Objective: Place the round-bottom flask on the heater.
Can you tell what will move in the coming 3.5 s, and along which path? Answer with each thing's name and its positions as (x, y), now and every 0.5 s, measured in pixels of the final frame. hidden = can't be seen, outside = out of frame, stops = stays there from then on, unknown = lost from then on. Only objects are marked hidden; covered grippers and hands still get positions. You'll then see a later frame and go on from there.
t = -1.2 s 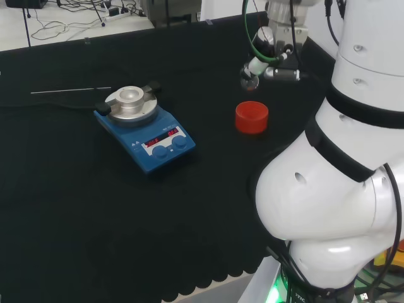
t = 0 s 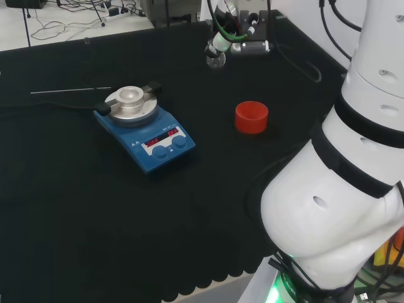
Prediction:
round-bottom glass flask: (215, 55) (182, 60) (148, 64) (138, 70) (134, 75) (130, 80) (128, 83) (128, 84)
robot's hand: (216, 48) (183, 48) (144, 57) (138, 63) (134, 68) (130, 74) (128, 78) (128, 79)

